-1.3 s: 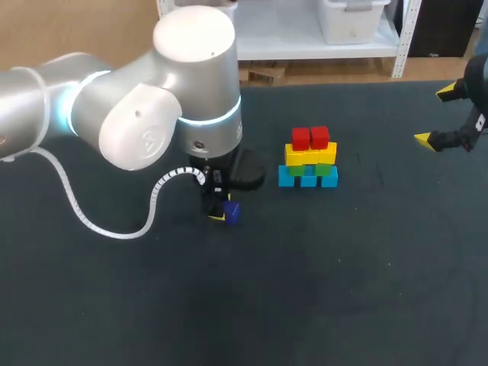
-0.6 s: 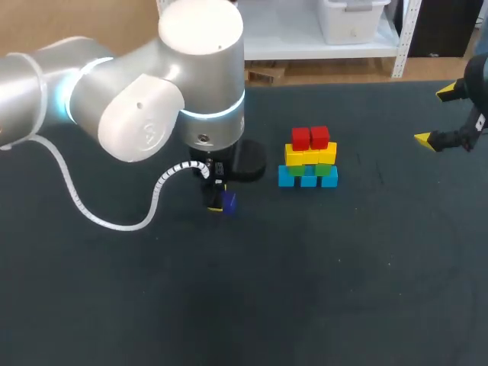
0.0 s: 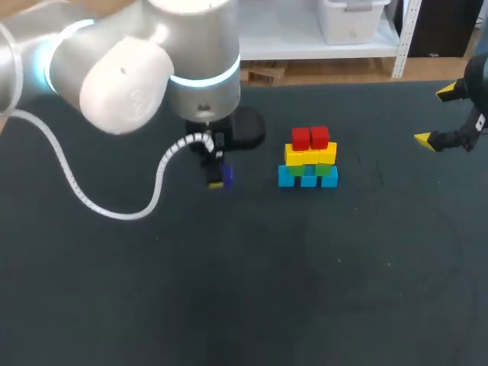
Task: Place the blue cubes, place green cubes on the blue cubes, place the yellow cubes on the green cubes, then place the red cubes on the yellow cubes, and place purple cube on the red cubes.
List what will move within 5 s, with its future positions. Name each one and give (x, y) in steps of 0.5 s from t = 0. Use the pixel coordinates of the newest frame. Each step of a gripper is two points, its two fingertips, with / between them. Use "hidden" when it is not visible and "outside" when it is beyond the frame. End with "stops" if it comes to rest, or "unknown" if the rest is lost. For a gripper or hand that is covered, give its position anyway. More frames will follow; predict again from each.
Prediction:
purple cube: (223, 176) (241, 152) (260, 128) (277, 116) (295, 122) (308, 125) (312, 127) stops
robot's left gripper: (216, 171)/(216, 185) (223, 128)/(224, 141) (251, 106)/(253, 118) (269, 111)/(271, 123) (286, 112)/(288, 124) (301, 118)/(302, 129) (304, 122)/(305, 133) stops

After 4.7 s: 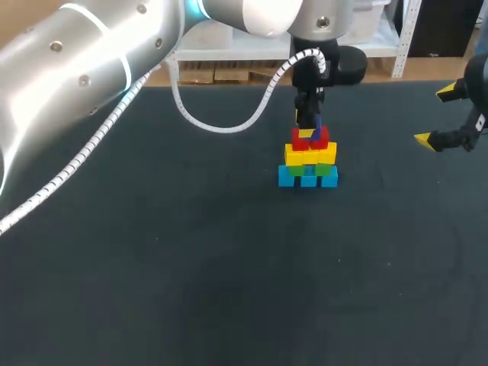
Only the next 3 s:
robot's left gripper: (303, 122)/(305, 133) (302, 119)/(305, 136) (303, 113)/(308, 140) (308, 103)/(314, 136) (288, 80)/(298, 115) (243, 67)/(261, 105) (193, 66)/(219, 106)

